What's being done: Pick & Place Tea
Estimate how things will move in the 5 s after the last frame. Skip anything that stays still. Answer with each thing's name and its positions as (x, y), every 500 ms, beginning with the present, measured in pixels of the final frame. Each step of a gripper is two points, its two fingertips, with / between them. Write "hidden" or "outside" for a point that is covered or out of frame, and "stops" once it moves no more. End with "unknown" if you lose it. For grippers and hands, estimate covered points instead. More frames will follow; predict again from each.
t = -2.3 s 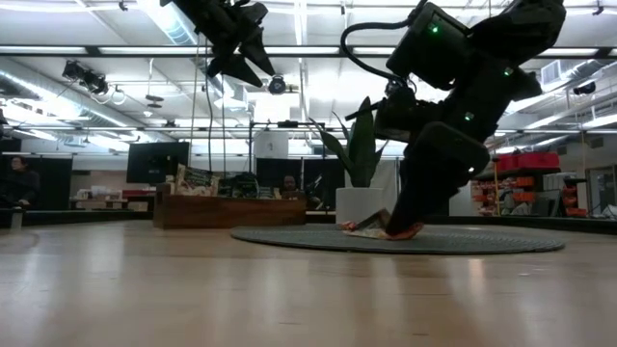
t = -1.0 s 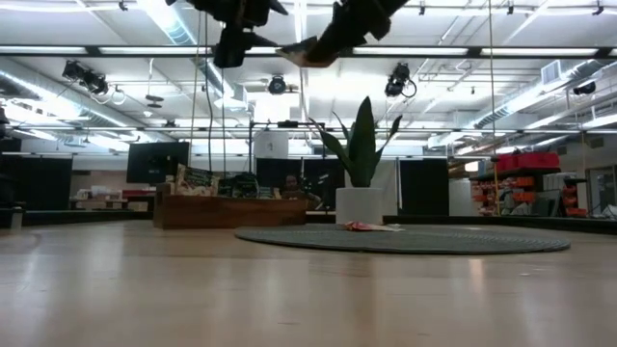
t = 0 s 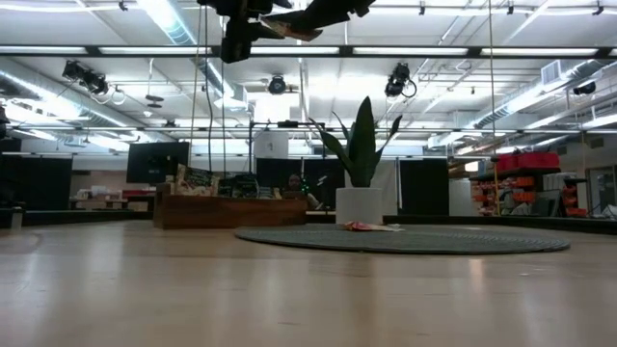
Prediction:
orange tea packet: (291, 26) (291, 29) (290, 53) (279, 120) (278, 144) (277, 169) (276, 186) (277, 195) (279, 198) hidden hidden
robot's left gripper: (282, 38)/(288, 9) (285, 28)/(285, 27) (286, 44)/(286, 43) (278, 121)/(278, 121) (274, 157)/(274, 157) (275, 169)/(275, 169) (273, 171)/(273, 171) (273, 182)/(273, 181) (275, 180)/(276, 180) (271, 182)/(272, 181) (264, 183)/(273, 182)
robot's right gripper: (294, 28)/(294, 28) (294, 29)/(294, 29) (303, 45)/(303, 44) (324, 35)/(327, 40) stops

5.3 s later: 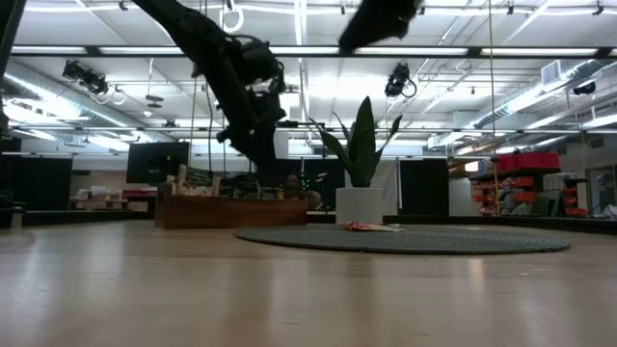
orange tea packet: (369, 227) (369, 227) (369, 227) (370, 226) (372, 224) (374, 224) (363, 136) (352, 78) (345, 58) (344, 54) (343, 49)
robot's left gripper: (262, 166)/(273, 164) (264, 99)/(276, 91) (270, 92)/(282, 81) (267, 95)/(278, 85) (266, 95)/(277, 85) (266, 95)/(277, 85) (267, 96)/(279, 82) (291, 54)/(300, 27) (321, 62)/(333, 33) (337, 63)/(347, 36) (342, 56)/(342, 55)
robot's right gripper: (338, 42)/(342, 48) (383, 155)/(385, 156) (367, 199)/(364, 195) (353, 230)/(351, 222) (357, 231)/(355, 228) (356, 226)/(356, 226) (353, 144)/(353, 144) (350, 60)/(350, 60) (340, 47)/(340, 47) stops

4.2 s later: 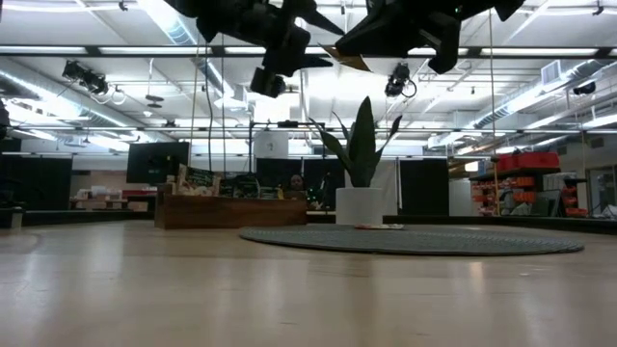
robot's left gripper: (330, 63)/(341, 33) (339, 60)/(344, 45) (343, 54)/(343, 54) outside outside outside outside outside outside outside outside
robot's right gripper: (340, 47)/(340, 47) (340, 47)/(340, 47) (342, 47)/(340, 46) outside outside outside outside outside outside stops

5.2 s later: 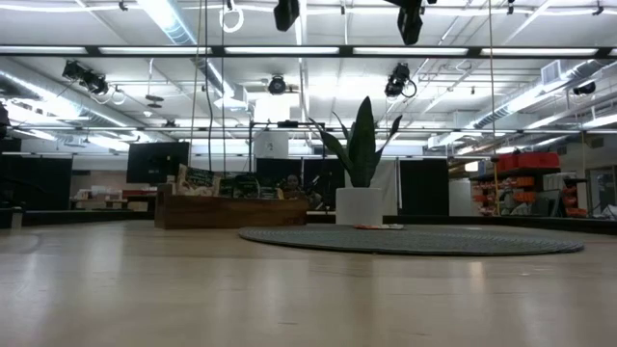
orange tea packet: hidden hidden (283, 144) (276, 172) (275, 182) (274, 189) (273, 195) (272, 197) stops
robot's left gripper: outside (295, 70)/(295, 70) (277, 134)/(278, 134) (266, 160)/(266, 160) (271, 172)/(271, 172) (269, 184)/(269, 184) (264, 183)/(271, 182) (264, 168)/(276, 167) (278, 115)/(290, 109) (282, 87)/(294, 76) (282, 86)/(295, 75)
robot's right gripper: outside outside/(356, 11) outside/(357, 17) outside/(357, 17) outside/(357, 18) outside/(358, 24) outside/(359, 26) outside/(360, 27) (373, 90)/(378, 104) (386, 191)/(406, 199) (383, 207)/(405, 218)

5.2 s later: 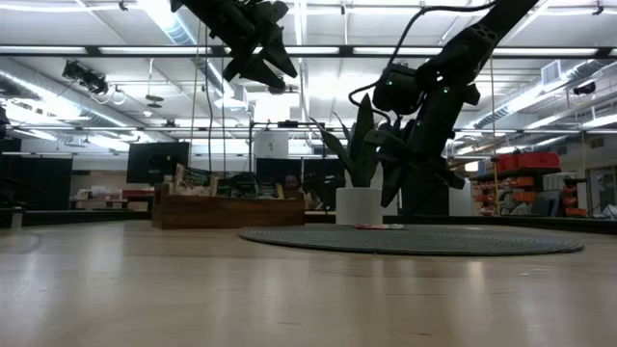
orange tea packet: (380, 227) (380, 227) (378, 227) (378, 225) (378, 203) (377, 201) (375, 216) (374, 227) (377, 225) (379, 223) (368, 184)
robot's left gripper: (282, 86)/(295, 75) (283, 86)/(296, 74) (284, 85)/(296, 73) (285, 84)/(297, 72) (285, 84)/(297, 72) (296, 72)/(304, 51) stops
robot's right gripper: (383, 207)/(404, 217) (379, 215)/(400, 225) (384, 226)/(401, 233) (395, 231)/(396, 231) (385, 191)/(385, 191) (377, 166)/(377, 166) (375, 179)/(383, 187) (383, 212)/(398, 214) (384, 231)/(398, 229) (392, 233)/(392, 233) (386, 200)/(386, 200)

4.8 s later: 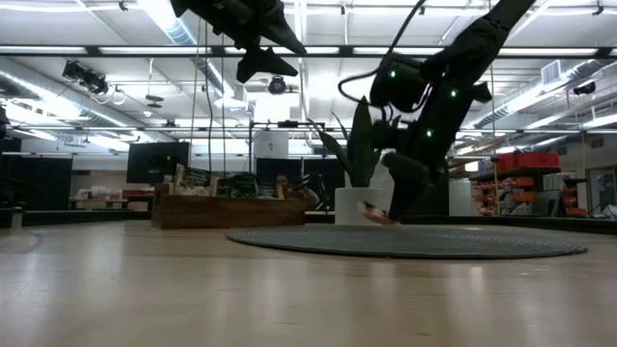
orange tea packet: (378, 214) (354, 140) (334, 78) (330, 66) (330, 65) (339, 39) (353, 2) hidden hidden (345, 4) (347, 4)
robot's left gripper: (296, 73)/(304, 53) (295, 73)/(305, 49) (314, 57)/(324, 29) (325, 72)/(336, 46) (330, 60)/(331, 59) (339, 34)/(339, 34) outside outside outside (330, 5)/outside (329, 11)/outside
robot's right gripper: (392, 221)/(392, 221) (371, 148)/(371, 148) (349, 81)/(349, 81) (346, 73)/(346, 73) (347, 73)/(347, 73) (363, 33)/(368, 50) outside/(362, 9) outside outside (356, 1)/(356, 1) (354, 3)/(354, 3)

